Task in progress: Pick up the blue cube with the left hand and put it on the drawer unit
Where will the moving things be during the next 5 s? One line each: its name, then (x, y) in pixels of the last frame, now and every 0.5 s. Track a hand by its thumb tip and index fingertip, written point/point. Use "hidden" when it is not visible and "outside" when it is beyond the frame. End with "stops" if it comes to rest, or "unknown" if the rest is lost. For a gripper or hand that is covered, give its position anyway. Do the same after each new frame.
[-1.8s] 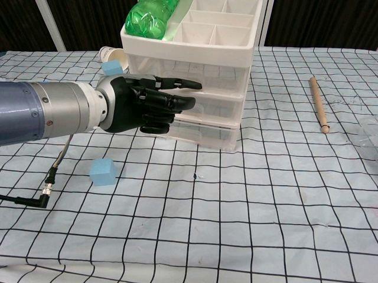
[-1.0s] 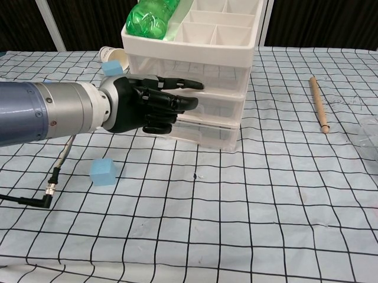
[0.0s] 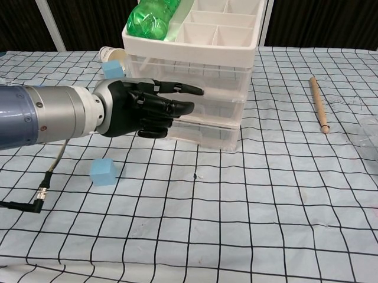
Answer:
clear plastic drawer: (193, 65) (188, 71) (188, 71) (188, 71) (188, 71) (186, 76) (179, 85) (176, 90) stops
black and silver robot hand: (193, 107)/(203, 93) (181, 113)/(194, 98) (158, 129)/(173, 104) (138, 107)/(158, 70) (134, 95)/(154, 58) (142, 99)/(158, 77) (133, 109)/(151, 80) (103, 109)/(127, 51) (41, 118)/(64, 67) (22, 152)/(43, 117) (76, 173)/(89, 148)

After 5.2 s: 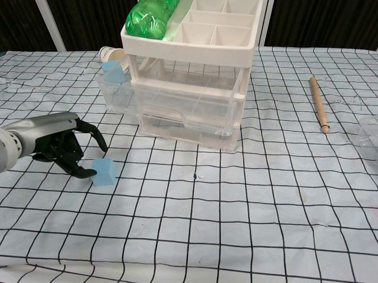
light blue cube: (103, 172) (109, 168) (115, 162) (115, 163) (113, 158) (101, 117) (97, 53) (152, 64) (160, 94) stops
black and silver robot hand: (96, 173)/(106, 150) (106, 171)/(115, 154) (108, 173)/(116, 148) (109, 172)/(115, 151) (106, 163)/(112, 146) (92, 122)/(100, 101) (85, 60)/(94, 32) (143, 69)/(148, 41) (141, 82)/(144, 59) (111, 89)/(100, 81) (126, 140)/(114, 136)

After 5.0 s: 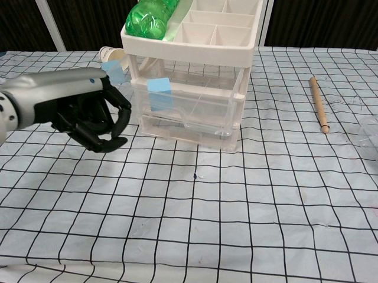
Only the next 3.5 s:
light blue cube: (160, 94) (160, 94) (169, 82) (175, 74) (179, 70) stops
clear plastic drawer: (176, 90) (176, 90) (184, 77) (190, 68) (192, 62) stops
black and silver robot hand: (126, 140)/(114, 136) (166, 153)/(156, 149) (181, 137)/(173, 134) (182, 127)/(175, 124) (182, 119)/(176, 116) (174, 117)/(167, 113) (103, 100)/(104, 92) outside

